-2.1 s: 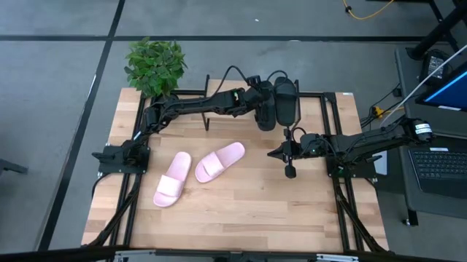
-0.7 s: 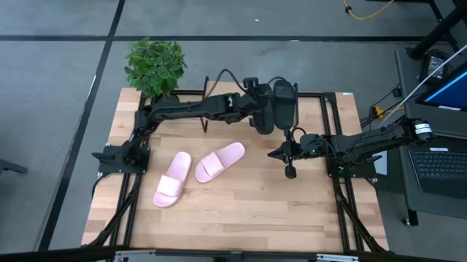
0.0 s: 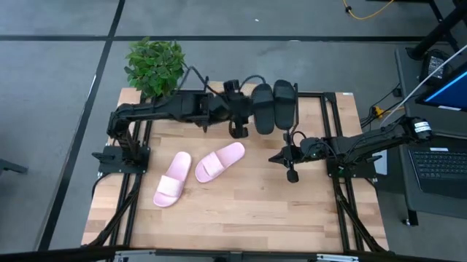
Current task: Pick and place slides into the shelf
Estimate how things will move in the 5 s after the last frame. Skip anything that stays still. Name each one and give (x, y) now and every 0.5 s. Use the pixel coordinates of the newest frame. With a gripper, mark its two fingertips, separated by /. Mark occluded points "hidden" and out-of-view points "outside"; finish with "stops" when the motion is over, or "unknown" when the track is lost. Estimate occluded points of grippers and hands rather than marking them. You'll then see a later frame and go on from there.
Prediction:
robot's left gripper: (252, 102)/(253, 110) (234, 117)/(237, 125) (211, 132)/(214, 139) (202, 145)/(204, 153) (201, 154)/(202, 161) (202, 159)/(202, 167) (202, 165)/(202, 172) (202, 167)/(201, 175) (200, 176)/(198, 183) (202, 168)/(202, 175) (199, 159)/(200, 167)
robot's right gripper: (269, 161)/(269, 161) (270, 170)/(270, 169) (267, 172)/(267, 171) (259, 177)/(259, 176) (253, 174)/(253, 173) stops

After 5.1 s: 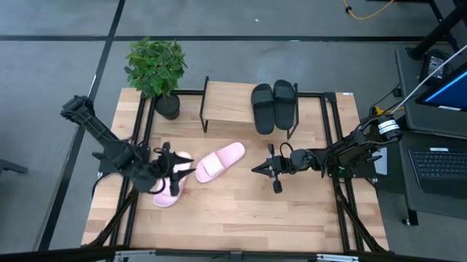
robot's left gripper: (194, 161)/(196, 169) (197, 182)/(198, 187) (200, 196)/(200, 196) (194, 193)/(194, 193) (178, 196)/(178, 196) (168, 203)/(168, 203) (164, 205)/(164, 205) (164, 203)/(167, 206) (162, 197)/(165, 201) (161, 190)/(165, 194) (162, 190)/(166, 194)

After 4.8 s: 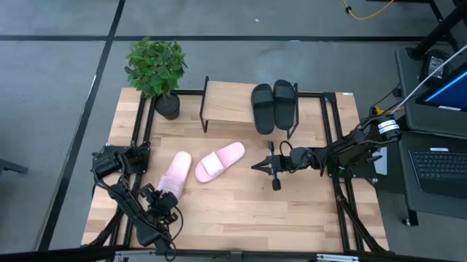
pink slide: (172, 179) (173, 178) (176, 175) (177, 174) (177, 173) (177, 173) (177, 172) (177, 172) (177, 172) (178, 170) (177, 169)
robot's left gripper: (163, 191)/(166, 195) (160, 187)/(164, 191) (166, 183)/(170, 187) (169, 182)/(173, 186) (171, 187)/(174, 191) (171, 188)/(175, 192) (172, 185)/(175, 190) (175, 185)/(177, 190) (175, 184)/(177, 189) (176, 179)/(177, 184) (176, 181)/(176, 181)

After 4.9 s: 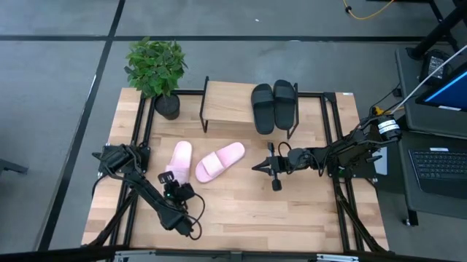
pink slide: (178, 169) (175, 167) (180, 168) (186, 172) (198, 168) (207, 150) (215, 129) (222, 111) (227, 102) stops
robot's left gripper: (177, 181)/(177, 181) (172, 178)/(172, 178) (177, 179)/(177, 179) (183, 180)/(183, 180) (191, 172)/(191, 172) (199, 155)/(199, 155) (200, 127)/(200, 127) (214, 117)/(214, 117) (221, 104)/(221, 104) (224, 100)/(224, 100) (223, 97)/(223, 97)

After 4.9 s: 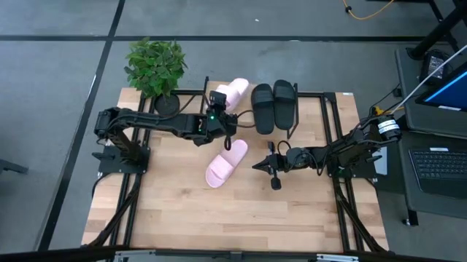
robot's left gripper: (223, 97)/(223, 97) (224, 101)/(224, 101) (227, 104)/(227, 106) (231, 108)/(230, 113) (230, 108)/(230, 113) (227, 111)/(228, 115) (216, 114)/(217, 118) (219, 130)/(220, 134) (221, 125)/(222, 129) (223, 120)/(225, 124) (220, 115)/(221, 119)

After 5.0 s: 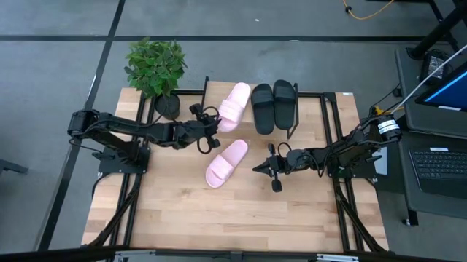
pink slide: (233, 107) (233, 107) (233, 107) (233, 107) (233, 107) (234, 106) (233, 105) (232, 100) (236, 96) (237, 98) (237, 101)
robot's left gripper: (220, 115)/(221, 119) (217, 116)/(219, 120) (217, 115)/(219, 119) (216, 111)/(217, 114) (218, 112)/(219, 115) (220, 110)/(221, 113) (216, 107)/(216, 107) (216, 104)/(216, 104) (222, 101)/(222, 101) (221, 101)/(221, 101) (224, 105)/(224, 105)

